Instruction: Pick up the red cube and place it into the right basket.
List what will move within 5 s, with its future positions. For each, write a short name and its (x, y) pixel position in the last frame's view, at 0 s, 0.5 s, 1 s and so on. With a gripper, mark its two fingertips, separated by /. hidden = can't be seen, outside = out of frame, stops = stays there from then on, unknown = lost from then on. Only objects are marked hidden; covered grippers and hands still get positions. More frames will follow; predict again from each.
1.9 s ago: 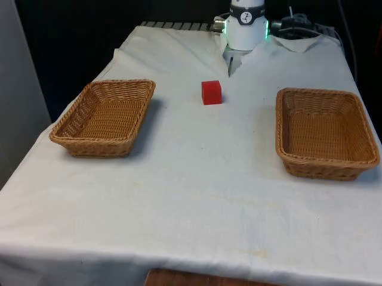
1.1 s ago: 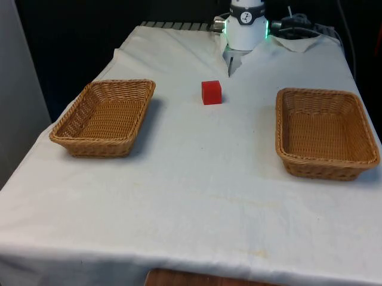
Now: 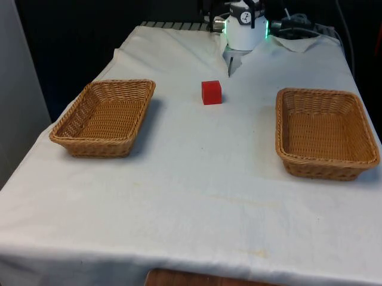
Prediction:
red cube: (211, 92) (211, 92) (211, 92) (211, 92) (211, 92) (211, 92) (211, 92) (210, 93) (211, 88) (207, 75) (197, 65)
black gripper: (211, 32)/(253, 27) (207, 41)/(246, 36) (204, 51)/(242, 47) (202, 62)/(238, 57) (199, 73)/(233, 70) (195, 85)/(229, 83) (195, 92)/(225, 92) (198, 94)/(222, 94) (200, 90)/(222, 90) (197, 77)/(219, 77) (186, 68)/(210, 66)

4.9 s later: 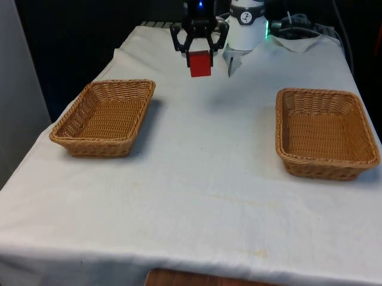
red cube: (199, 64) (182, 70) (165, 76) (146, 82) (128, 84) (119, 96) (116, 106) (118, 111) stops
black gripper: (189, 67)/(212, 66) (171, 73)/(195, 72) (153, 80)/(178, 78) (133, 85)/(158, 84) (116, 87)/(140, 88) (108, 97)/(132, 100) (101, 101)/(130, 105) (97, 95)/(134, 98) (98, 82)/(136, 84) (113, 75)/(153, 75) (133, 74)/(174, 73)

